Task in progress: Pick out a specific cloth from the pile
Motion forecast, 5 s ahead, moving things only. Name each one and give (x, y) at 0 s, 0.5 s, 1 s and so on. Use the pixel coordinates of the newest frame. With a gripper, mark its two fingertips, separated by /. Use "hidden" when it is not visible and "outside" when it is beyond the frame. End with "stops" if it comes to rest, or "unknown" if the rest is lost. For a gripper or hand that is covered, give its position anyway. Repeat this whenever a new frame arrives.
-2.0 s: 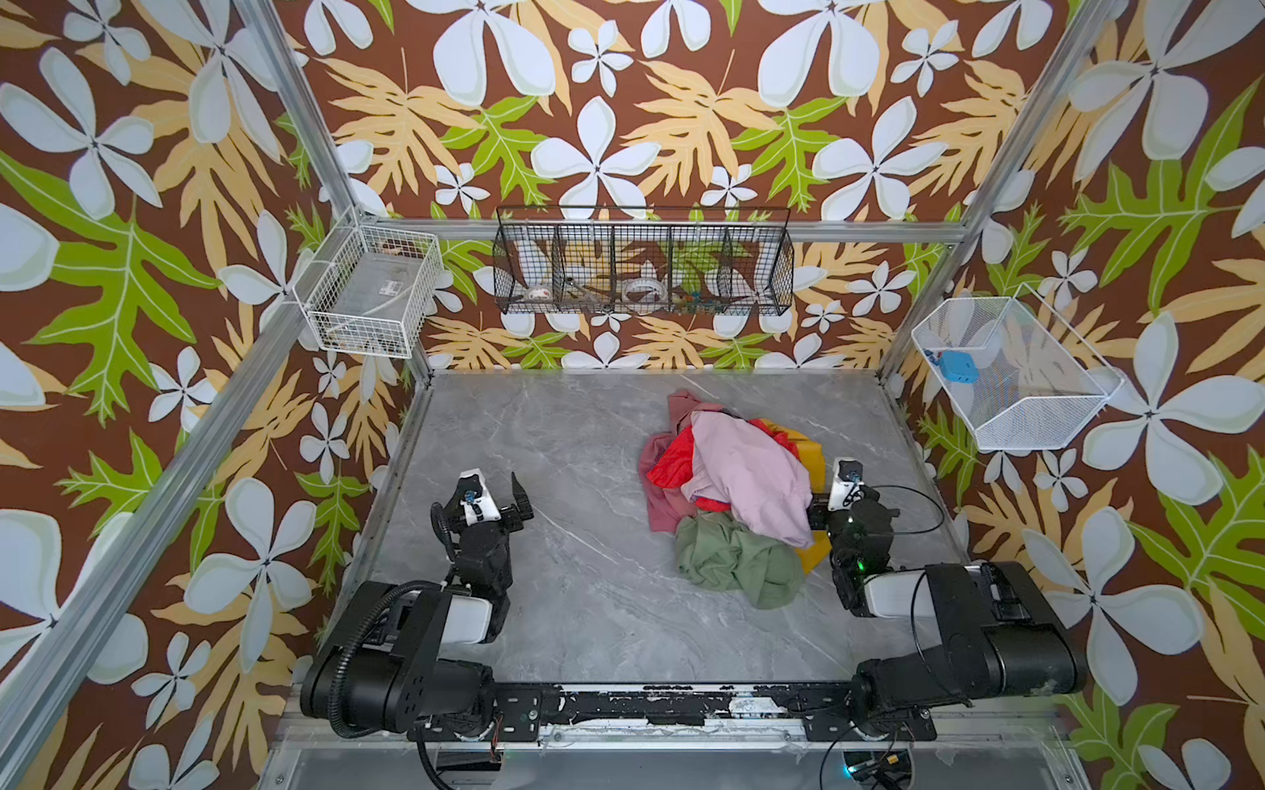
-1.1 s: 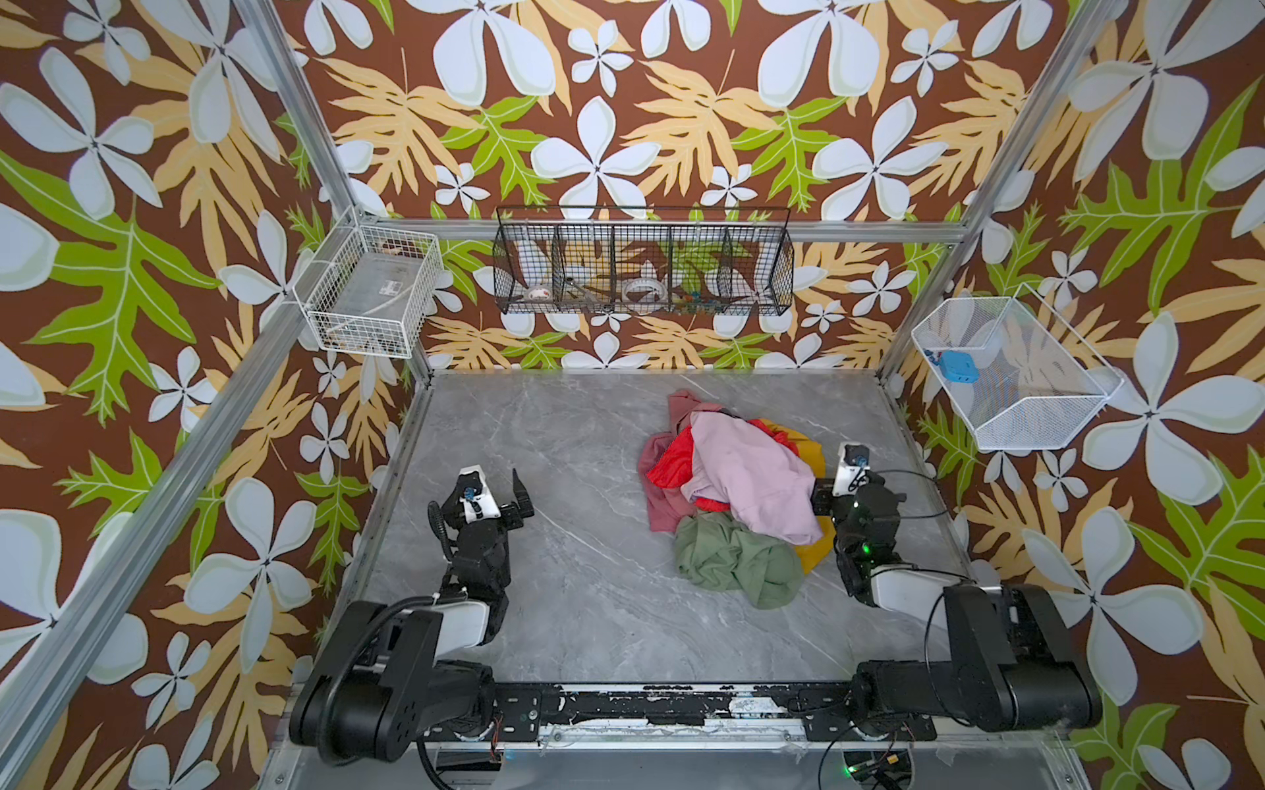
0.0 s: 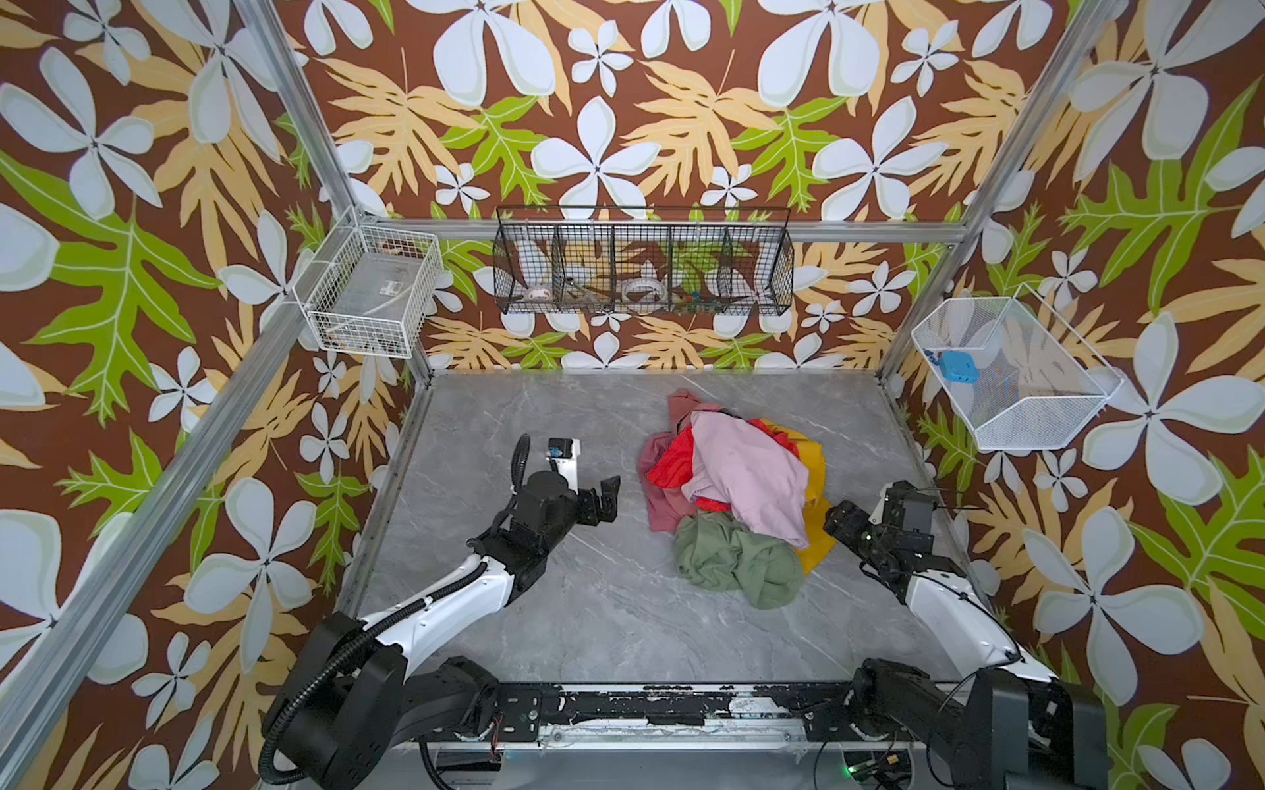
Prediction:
green cloth: (737, 557) (737, 557) (739, 557) (747, 556) (753, 553) (755, 545) (753, 539) (753, 531) (763, 521) (771, 513) (759, 500)
robot's left gripper: (572, 475)/(618, 479) (661, 519)/(701, 540) (699, 539)/(719, 551) (723, 533)/(726, 535) (740, 527)/(743, 529) (749, 514)/(752, 516) (747, 510)/(750, 513) (744, 500)/(748, 503) (755, 487)/(759, 491) (766, 482)/(769, 486) (744, 462)/(748, 466)

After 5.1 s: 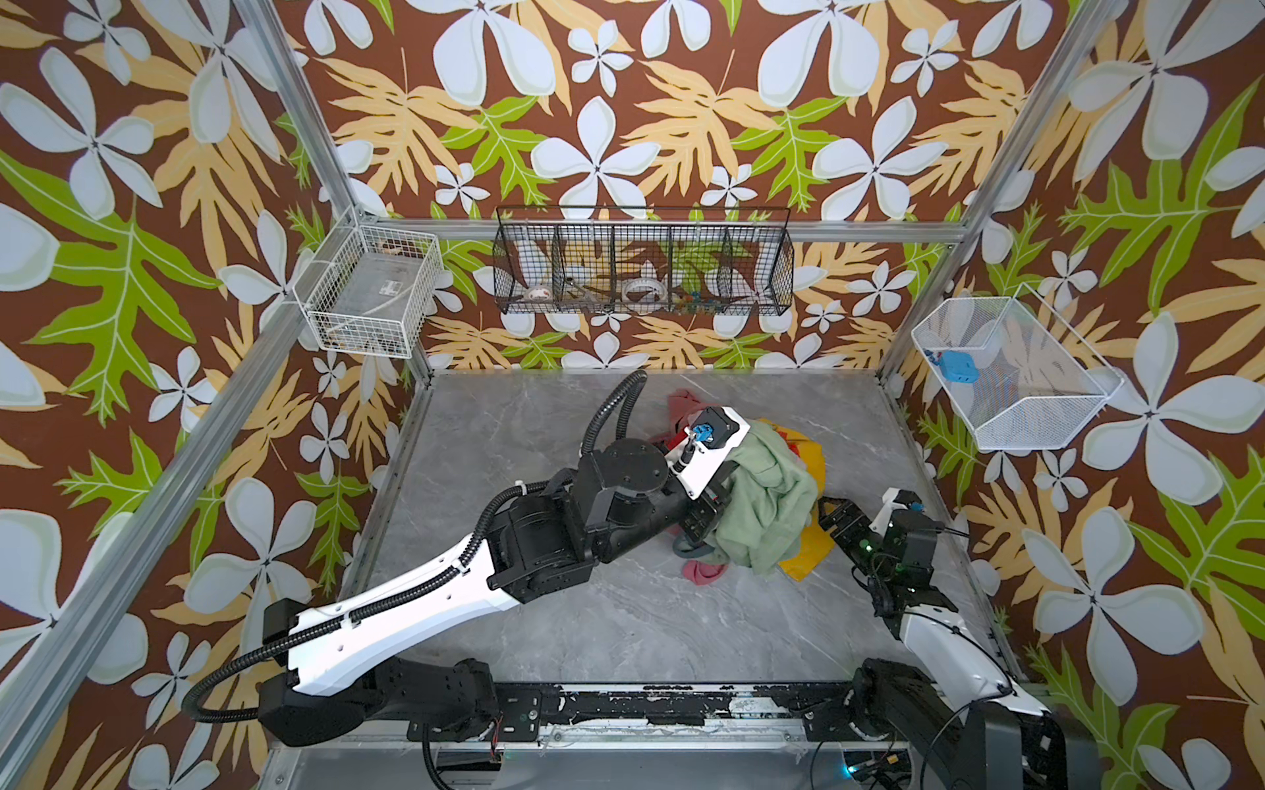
green cloth: (757, 498) (744, 485) (705, 464) (635, 444) (552, 433) (497, 438) (504, 469) (505, 500) (511, 523) (511, 526) (515, 504)
light pink cloth: (749, 474) (745, 480) (738, 503) (731, 533) stops
robot's left gripper: (737, 458)/(741, 462) (728, 442)/(732, 446) (690, 408)/(695, 411) (624, 383)/(630, 385) (513, 367)/(519, 368) (482, 391)/(487, 391) (486, 439)/(491, 438) (458, 481)/(462, 479) (463, 534)/(466, 531) (477, 555)/(500, 533) (492, 532)/(514, 516)

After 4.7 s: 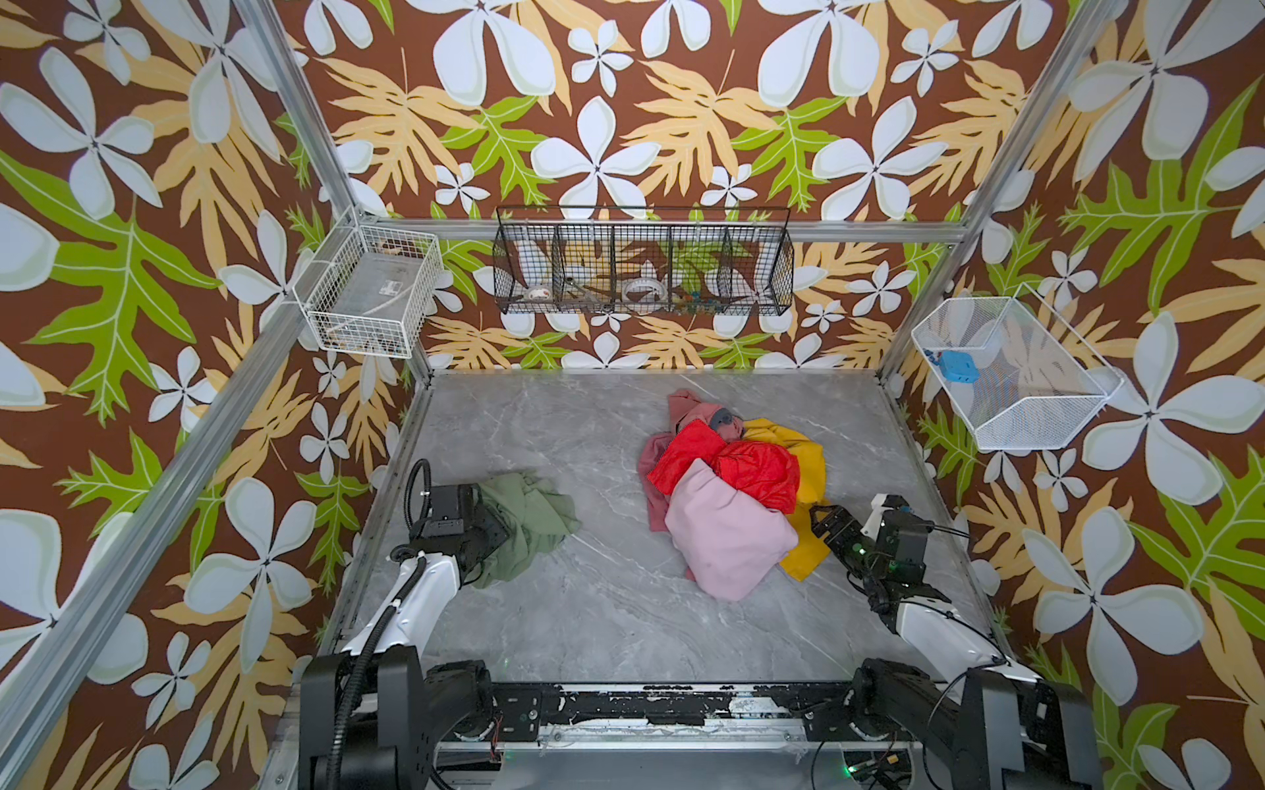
green cloth: (510, 523) (519, 488) (525, 465) stops
robot's left gripper: (476, 548)/(504, 524) (492, 516)/(514, 502) (494, 484)/(518, 470) (486, 494)/(528, 471) (481, 499)/(523, 474) (477, 508)/(521, 481) (470, 525)/(516, 496) (473, 528)/(518, 498) (464, 531)/(509, 498) (449, 529)/(495, 496) (446, 525)/(499, 506)
robot's right gripper: (812, 509)/(836, 536) (816, 505)/(841, 532) (819, 506)/(845, 534) (820, 507)/(847, 535) (821, 498)/(848, 526) (821, 493)/(850, 520) (822, 476)/(863, 495) (792, 463)/(842, 464) (800, 480)/(853, 479) stops

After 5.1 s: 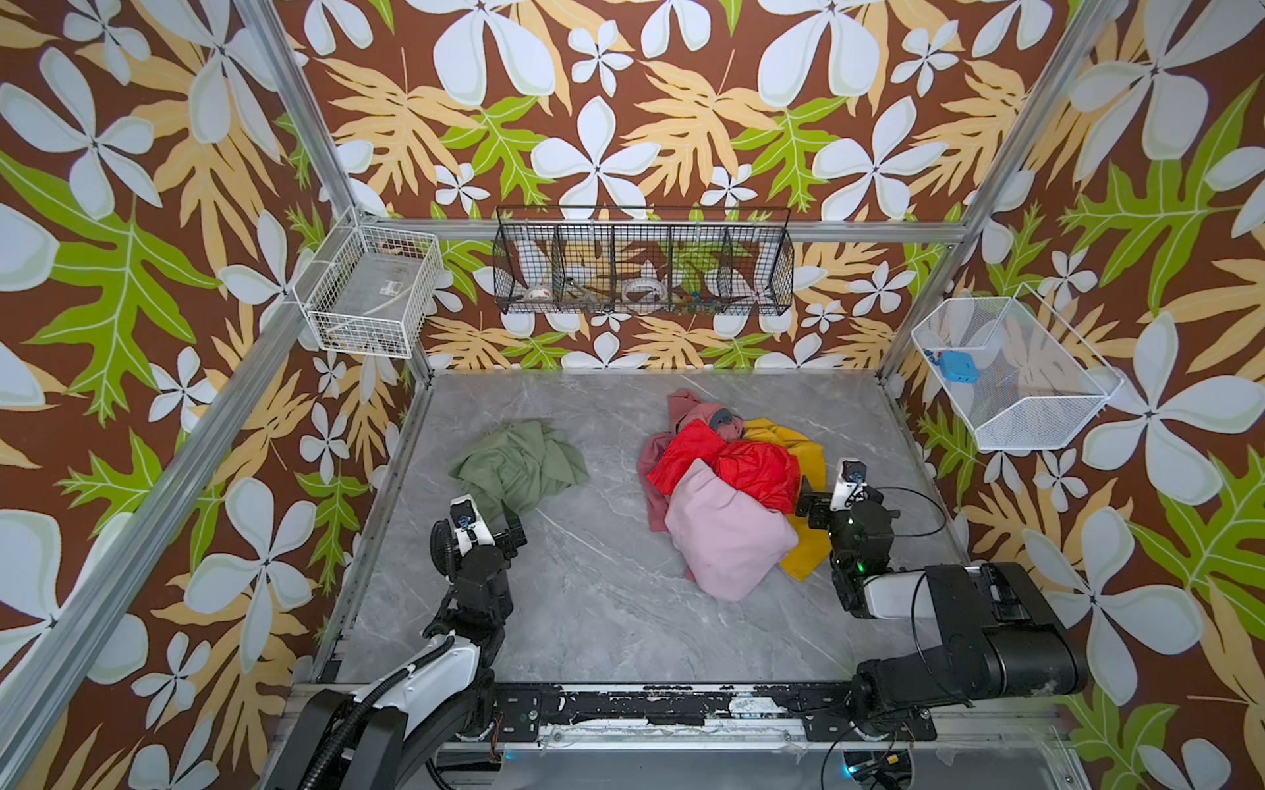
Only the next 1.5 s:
robot's left gripper: (447, 521)/(500, 503) (454, 504)/(508, 489) (460, 486)/(513, 473) (460, 486)/(513, 473)

